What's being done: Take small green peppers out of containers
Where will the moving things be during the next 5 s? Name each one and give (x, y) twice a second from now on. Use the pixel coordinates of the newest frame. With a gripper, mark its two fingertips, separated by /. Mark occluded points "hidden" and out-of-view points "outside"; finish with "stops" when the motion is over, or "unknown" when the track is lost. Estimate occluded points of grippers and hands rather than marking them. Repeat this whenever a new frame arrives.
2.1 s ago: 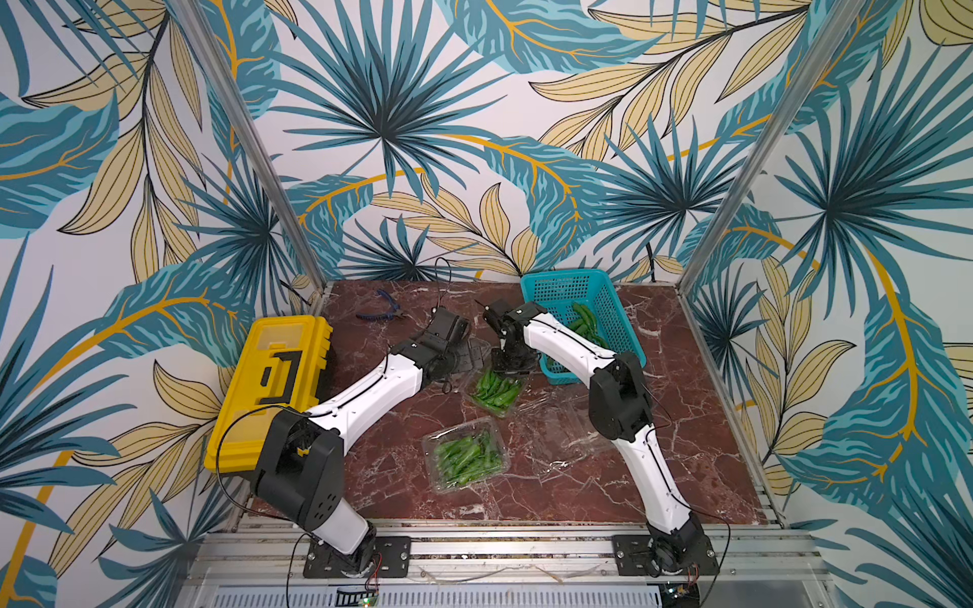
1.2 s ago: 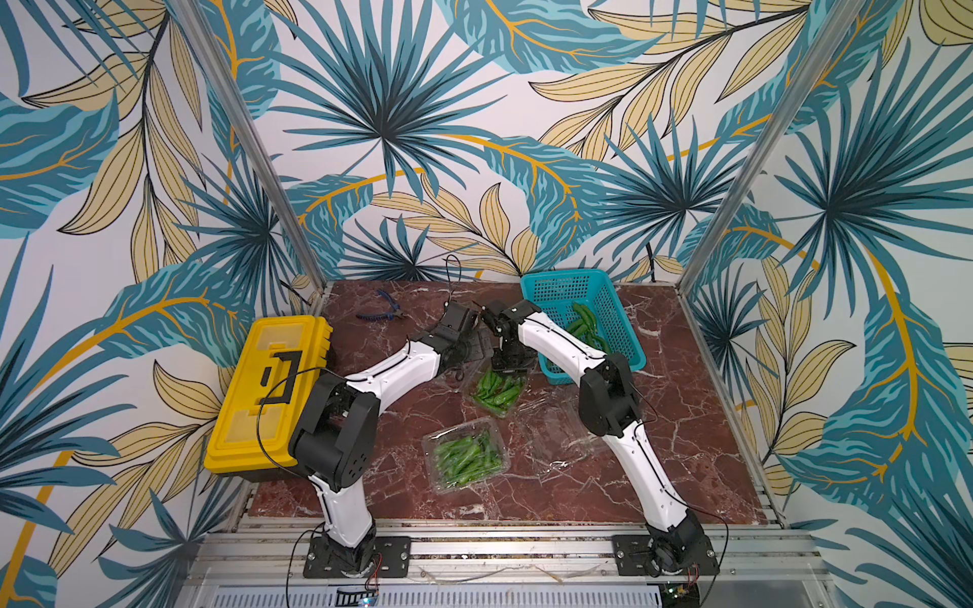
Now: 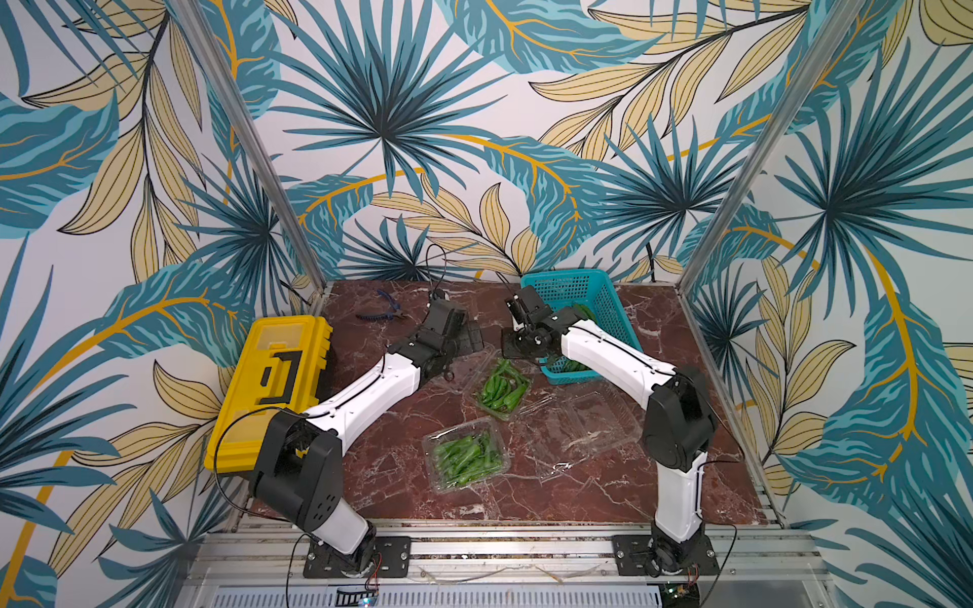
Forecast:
left gripper: (480, 350)/(479, 336) (489, 365)/(494, 353) (498, 380)/(508, 371) (505, 392)/(518, 385) (505, 400)/(517, 396) (507, 395)/(515, 392) (512, 372)/(518, 368) (533, 354)/(539, 345) (554, 336)/(559, 322) (532, 337)/(536, 323) (481, 352)/(485, 340)
right gripper: (505, 354)/(511, 357) (533, 354)/(541, 360) (561, 354)/(570, 362) (578, 354)/(588, 363) (578, 354)/(588, 363) (578, 354)/(588, 363) (578, 354)/(588, 363) (576, 357)/(587, 366) (575, 359)/(586, 370) (548, 366)/(561, 374) (504, 375)/(520, 380)

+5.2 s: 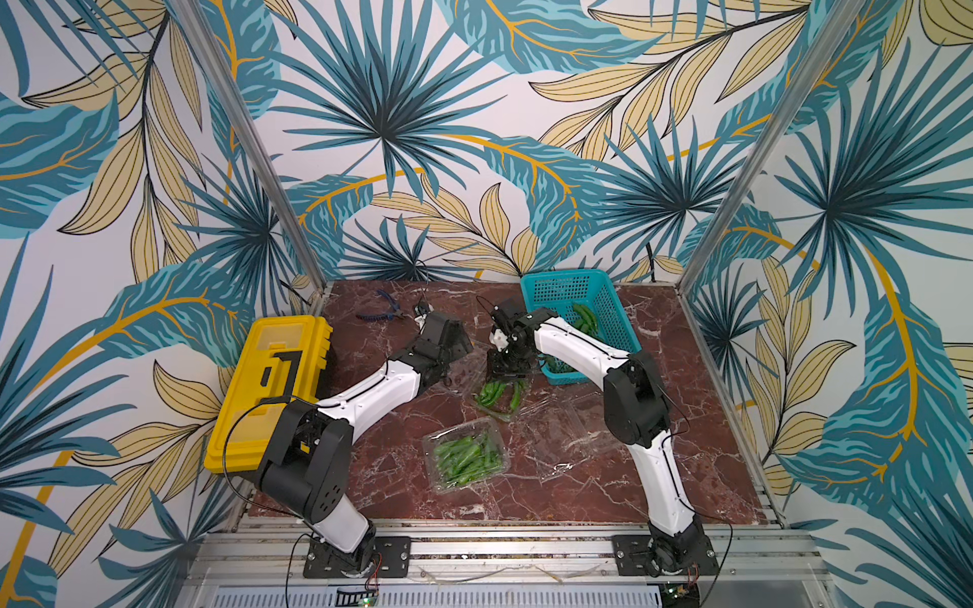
small green pepper: (494, 394) (494, 394) (497, 394) (499, 394) (499, 394) (499, 394) (499, 394) (499, 396) (499, 396) (499, 390) (545, 363)
left gripper: (464, 357)/(468, 345) (464, 357)/(468, 345) (475, 359)/(476, 346) (483, 360)/(483, 347) (493, 362)/(493, 348) (484, 358)/(484, 344) (473, 353)/(473, 339) (472, 353)/(472, 339) (472, 355)/(472, 341) (475, 356)/(475, 343) (482, 359)/(482, 344)
right gripper: (490, 378)/(506, 382) (491, 384)/(501, 386) (499, 368)/(506, 371) (553, 346)/(562, 354) (547, 349)/(559, 357) (518, 365)/(531, 370) (496, 378)/(511, 381) (492, 382)/(508, 383) (492, 381)/(505, 382) (499, 373)/(506, 374) (541, 344)/(549, 348)

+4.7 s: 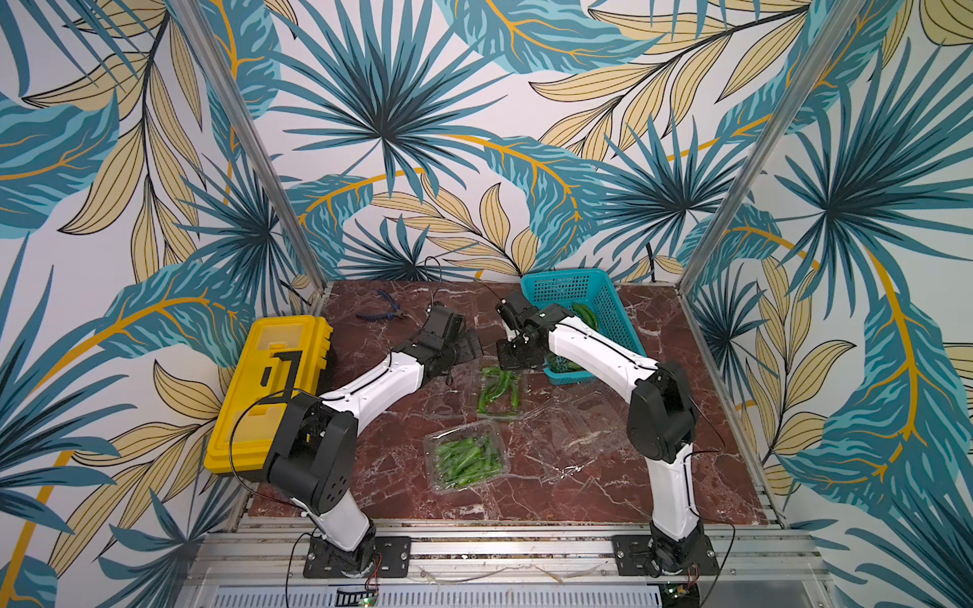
small green pepper: (500, 385) (584, 345) (581, 354) (581, 354) (581, 354) (581, 354) (581, 354) (581, 354) (581, 354) (581, 354) hidden
left gripper: (477, 357)/(477, 344) (486, 360)/(486, 345) (508, 374)/(513, 360) (505, 387)/(517, 380) (502, 391)/(519, 388) (501, 390)/(518, 387) (497, 396)/(506, 395) (507, 385)/(513, 383) (540, 354)/(546, 347) (547, 342)/(551, 328) (494, 348)/(495, 335)
right gripper: (502, 366)/(508, 368) (576, 324)/(585, 331) (574, 345)/(586, 354) (577, 347)/(589, 356) (577, 347)/(589, 356) (576, 347)/(588, 356) (574, 347)/(586, 356) (573, 347)/(585, 357) (576, 352)/(588, 361) (559, 360)/(572, 368) (511, 371)/(526, 375)

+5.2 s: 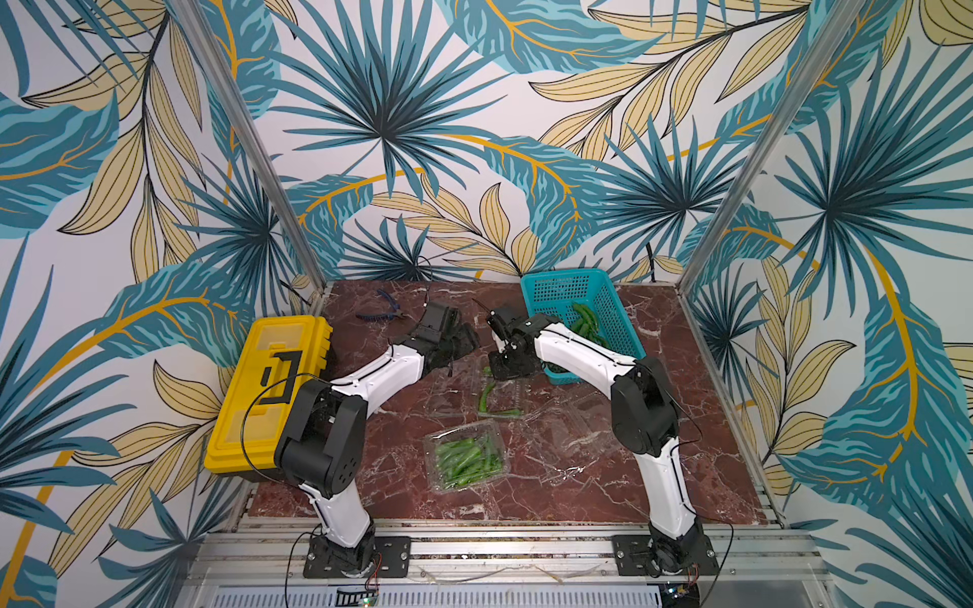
small green pepper: (483, 398) (484, 398) (486, 398) (486, 398) (489, 398) (493, 398) (494, 397) (497, 393) (507, 383) (533, 369) (559, 355)
thin green pepper: (503, 415) (504, 415) (506, 415) (506, 415) (509, 414) (512, 413) (513, 412) (517, 409) stops
left gripper: (473, 351)/(473, 337) (475, 351)/(475, 337) (476, 351)/(476, 337) (476, 351)/(476, 337) (476, 351)/(476, 337) (476, 351)/(476, 337) (476, 351)/(476, 337) (477, 352)/(477, 338) (485, 357)/(486, 344) (508, 373)/(512, 360) (531, 389)/(539, 377)
right gripper: (493, 375)/(508, 378) (491, 378)/(507, 381) (493, 382)/(508, 383) (486, 386)/(502, 388) (486, 387)/(501, 390) (489, 392)/(503, 393) (490, 394)/(501, 395) (494, 394)/(502, 394) (504, 387)/(510, 389) (528, 367)/(536, 372) (553, 347)/(562, 355)

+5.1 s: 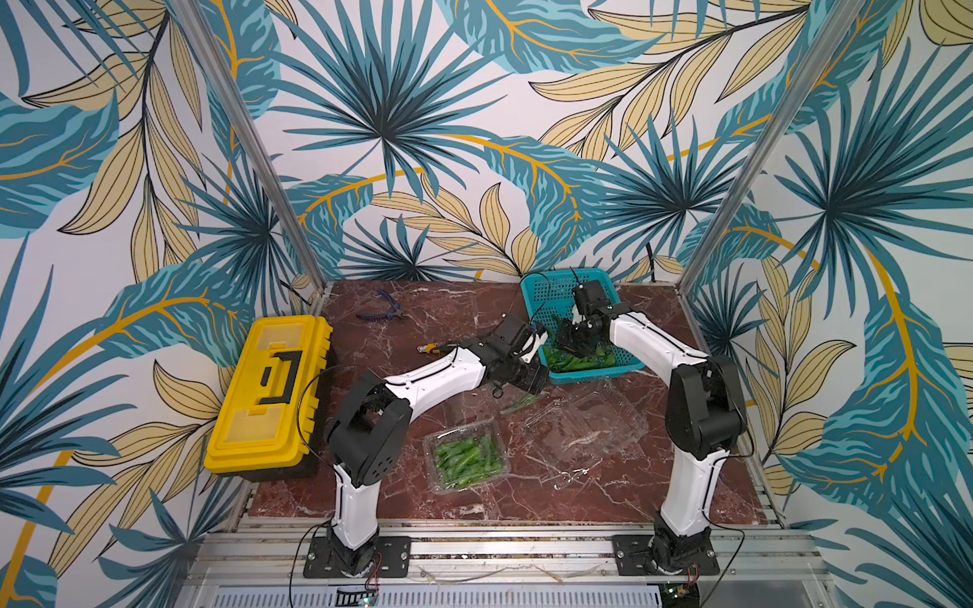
thin green pepper: (520, 404) (520, 404) (518, 406) (516, 410) (515, 412) (515, 411) (524, 396) (566, 332) (569, 345) hidden hidden
left gripper: (535, 392)/(544, 380) (529, 395)/(538, 385) (520, 402)/(531, 393) (514, 406)/(526, 399) (512, 408)/(525, 402) (512, 408)/(521, 403) (518, 396)/(524, 392) (553, 336)/(558, 330) (523, 307)/(524, 291) (495, 314)/(496, 298) (469, 323)/(468, 308)
right gripper: (558, 344)/(567, 351) (556, 348)/(569, 356) (556, 346)/(569, 354) (556, 341)/(569, 350) (556, 338)/(569, 347) (555, 336)/(567, 345) (557, 335)/(569, 345) (574, 340)/(585, 350) (549, 338)/(560, 347) (520, 349)/(533, 359) (491, 362)/(506, 373)

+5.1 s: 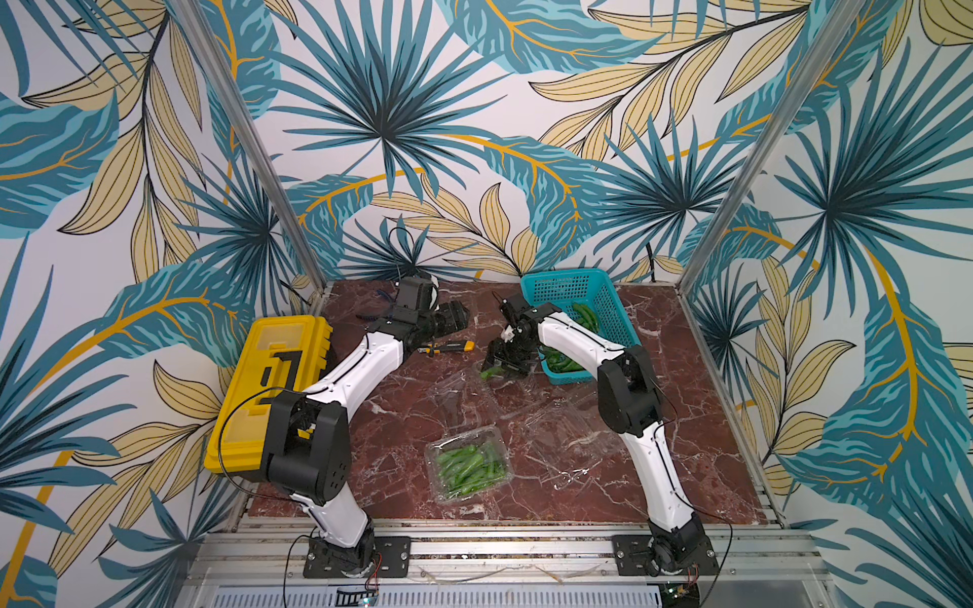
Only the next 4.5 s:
left gripper: (464, 325)/(462, 310) (466, 328)/(465, 313) (470, 329)/(468, 314) (473, 331)/(471, 316) (477, 333)/(475, 318) (480, 340)/(478, 325) (482, 348)/(479, 332) (489, 344)/(488, 329) (498, 354)/(500, 340) (503, 358)/(506, 345)
right gripper: (485, 365)/(500, 375) (486, 361)/(501, 370) (492, 362)/(503, 367) (489, 354)/(502, 362) (494, 360)/(506, 366) (500, 358)/(511, 366) (507, 360)/(518, 369) (508, 360)/(518, 369) (515, 378)/(528, 386) (525, 389)/(539, 397)

